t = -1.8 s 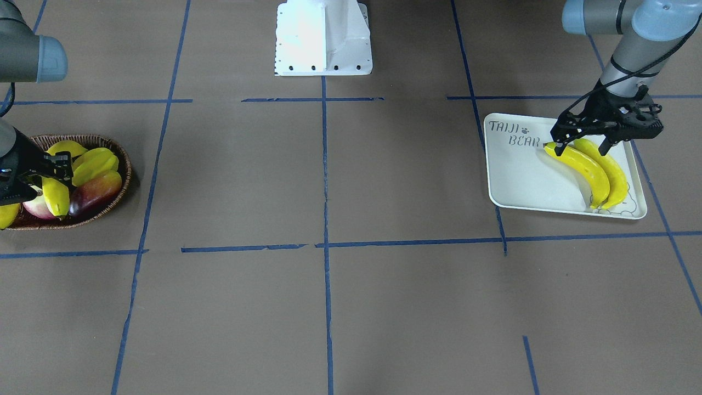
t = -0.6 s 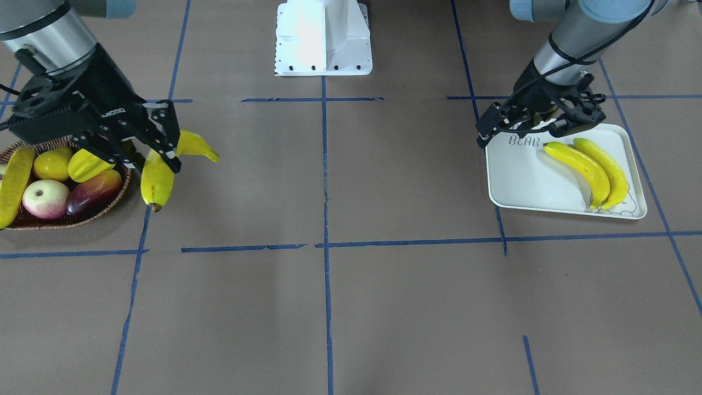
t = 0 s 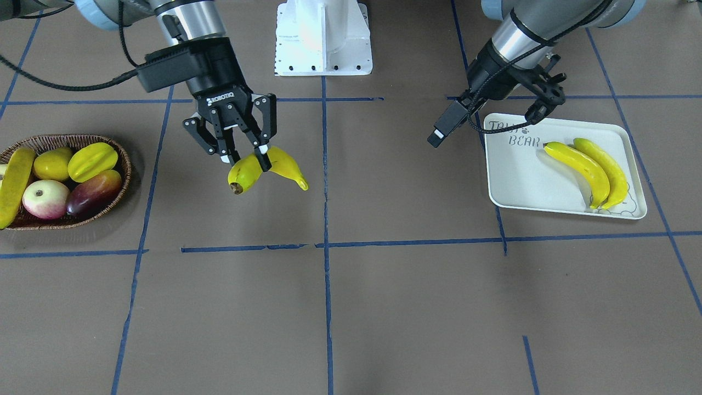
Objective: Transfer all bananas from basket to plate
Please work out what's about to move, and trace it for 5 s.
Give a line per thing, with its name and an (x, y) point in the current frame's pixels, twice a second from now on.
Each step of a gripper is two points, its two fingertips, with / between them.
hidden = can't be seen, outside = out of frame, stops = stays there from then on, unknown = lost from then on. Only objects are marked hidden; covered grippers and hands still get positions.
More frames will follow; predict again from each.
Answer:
yellow banana: (267, 166) (308, 148) (320, 141) (327, 136) (328, 135) (328, 134) (359, 136) (407, 139) (455, 142) (498, 150) (541, 157)
robot's left gripper: (459, 126)/(436, 144) (409, 133)/(398, 159) (370, 128)/(360, 155) (350, 127)/(339, 152) (342, 135)/(332, 158) (338, 144)/(333, 157) (342, 147)/(337, 158) (390, 158)/(382, 167) (466, 166)/(455, 171) (553, 169)/(537, 171) (601, 185)/(582, 187)
robot's right gripper: (267, 169)/(245, 175) (307, 143)/(285, 149) (323, 131)/(301, 137) (325, 128)/(304, 135) (326, 127)/(305, 133) (328, 124)/(304, 131) (334, 106)/(289, 122) (322, 87)/(273, 108) (294, 113)/(245, 131) (239, 153)/(192, 163) (190, 171)/(143, 179)

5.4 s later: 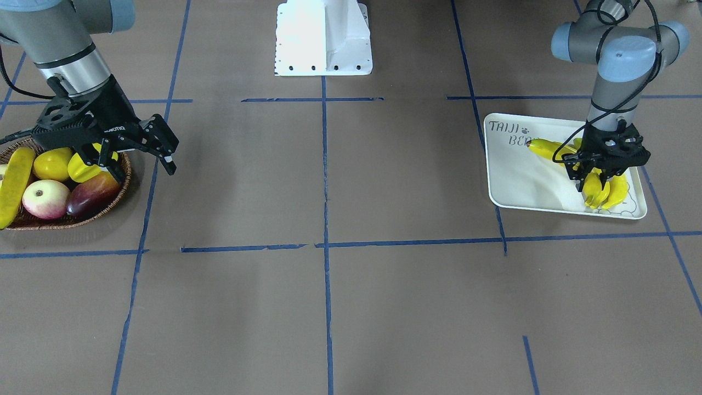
robot's left gripper: (598, 188)/(579, 190) (592, 188)/(573, 189) (601, 183)/(560, 186) (582, 168)/(541, 168) (570, 157)/(526, 157) stops
robot's right gripper: (172, 172)/(125, 180) (164, 175)/(117, 182) (142, 184)/(96, 191) (80, 189)/(31, 197) (30, 201)/outside (21, 212)/outside (19, 212)/outside (26, 210)/outside (24, 211)/outside (15, 214)/outside outside

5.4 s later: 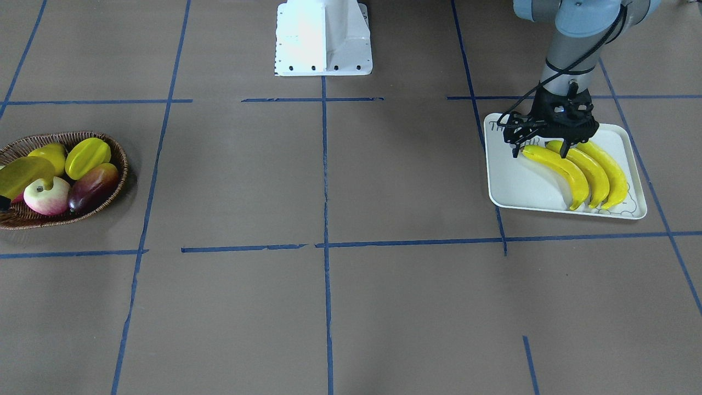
yellow banana: (15, 179) (40, 183) (133, 189) (237, 196) (285, 174) (327, 149) (355, 132) (357, 129) (359, 127) (388, 129) (422, 132)
robot's left gripper: (561, 156)/(517, 156) (523, 154)/(481, 156) (471, 146)/(435, 154) (429, 149)/(408, 165) (408, 145)/(396, 166) (391, 143)/(381, 166) (375, 140)/(364, 163) (368, 136)/(355, 157) (364, 144)/(357, 156) (367, 145)/(360, 156) (406, 150)/(399, 161)
robot's right gripper: (9, 206)/outside (43, 211)/(20, 217) (164, 221)/(138, 228) (263, 182)/(239, 191) (322, 142)/(297, 153) (345, 119)/(321, 130) (359, 106)/(335, 118) (360, 104)/(336, 116) (361, 102)/(337, 114) (370, 78)/(321, 105) (355, 54)/(307, 87)

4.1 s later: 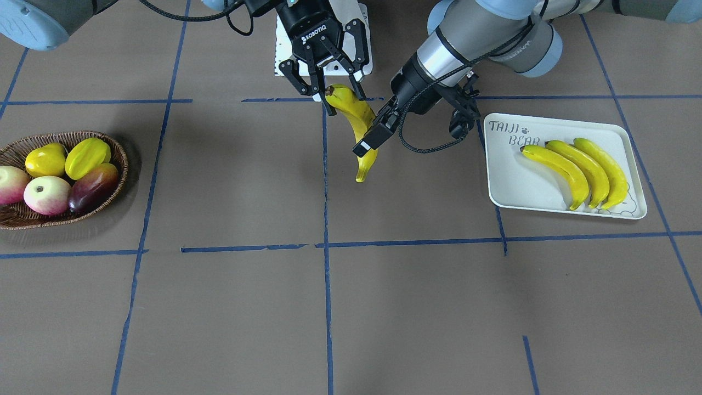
yellow banana: (360, 126) (394, 129) (428, 132) (462, 139) (496, 152) (529, 164) (533, 171) stops
robot's left gripper: (364, 144)/(357, 155) (370, 145)/(363, 157) (416, 151)/(409, 161) (485, 156)/(474, 162) (544, 171)/(530, 175) (549, 181)/(533, 184) (560, 188)/(544, 192) (575, 181)/(543, 185) (634, 171)/(592, 171) outside/(691, 147) outside
robot's right gripper: (362, 100)/(336, 114) (369, 72)/(320, 101) (347, 55)/(300, 87) (289, 93)/(242, 120) (211, 135)/(158, 150) (179, 146)/(123, 157) (177, 146)/(121, 157) (168, 145)/(112, 156) (121, 150)/(60, 159) (21, 152)/outside outside

